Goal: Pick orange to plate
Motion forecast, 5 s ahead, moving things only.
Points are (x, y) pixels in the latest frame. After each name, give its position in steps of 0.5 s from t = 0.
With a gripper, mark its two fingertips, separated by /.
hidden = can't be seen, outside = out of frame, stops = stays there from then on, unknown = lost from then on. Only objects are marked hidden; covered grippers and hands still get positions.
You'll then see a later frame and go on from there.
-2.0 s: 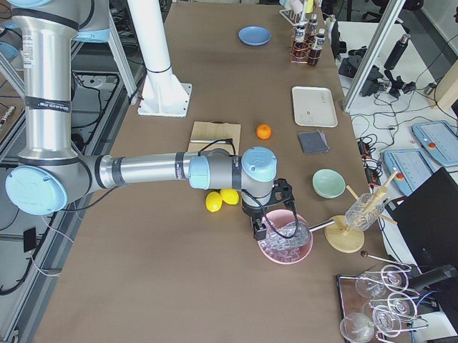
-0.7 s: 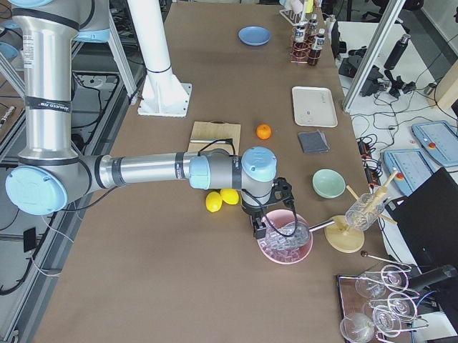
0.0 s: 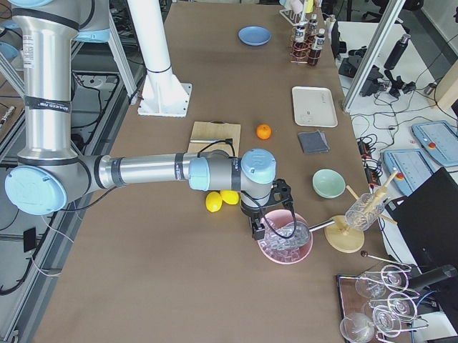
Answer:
robot's left gripper: outside outside outside outside outside outside/(247, 4) (253, 13)/(251, 18) (254, 23)/(252, 28) (254, 28)/(253, 33) (254, 33)/(254, 35) (259, 34)/(260, 34)
robot's right gripper: (248, 211)/(255, 235) (247, 211)/(255, 235) (246, 212)/(253, 236) (246, 213)/(253, 237) (246, 213)/(253, 237) (246, 207)/(254, 231) (246, 205)/(255, 228) (245, 203)/(254, 226) (245, 203)/(254, 226) (246, 202)/(256, 225) (256, 177)/(266, 199)

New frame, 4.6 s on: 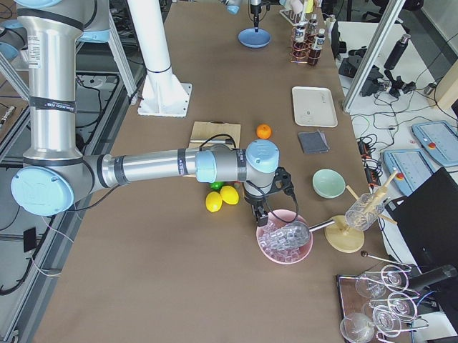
blue plate: (254, 38) (259, 45) (260, 58) (251, 81) (246, 95) (245, 99) stops
orange: (264, 131) (264, 131) (264, 131) (264, 131) (264, 131) (264, 131) (261, 123) (254, 107) (248, 98) (244, 99) (244, 99)
robot's left gripper: (255, 34)/(255, 35) (260, 35)/(260, 35) (257, 50)/(257, 50) (246, 76)/(246, 76) (241, 88)/(241, 88) (239, 89)/(240, 90) (239, 89)/(240, 90) (239, 84)/(243, 88) (243, 77)/(247, 81) stops
robot's right gripper: (248, 199)/(258, 222) (258, 164)/(267, 185) (259, 123)/(265, 140) (251, 113)/(254, 127) (254, 120)/(257, 133) (260, 125)/(263, 137) (262, 126)/(265, 136) (260, 103)/(261, 113) (245, 94)/(246, 104) (243, 97)/(243, 106) (246, 91)/(247, 104)

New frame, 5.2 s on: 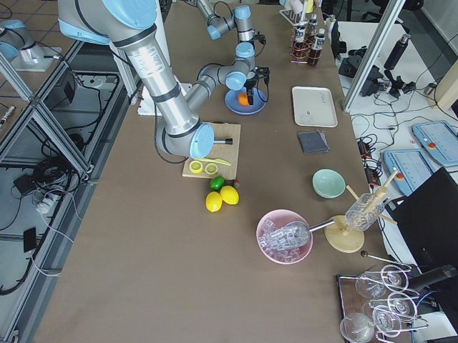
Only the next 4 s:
robot's left gripper: (248, 70)/(252, 75) (262, 46)/(264, 52) (266, 17)/(264, 21) outside/(258, 1) outside outside outside stops
robot's right gripper: (250, 92)/(251, 105) (257, 110)/(259, 125) (261, 156)/(268, 174) (261, 202)/(271, 224) (254, 222)/(264, 247) (250, 229)/(259, 254) (248, 231)/(256, 256) stops

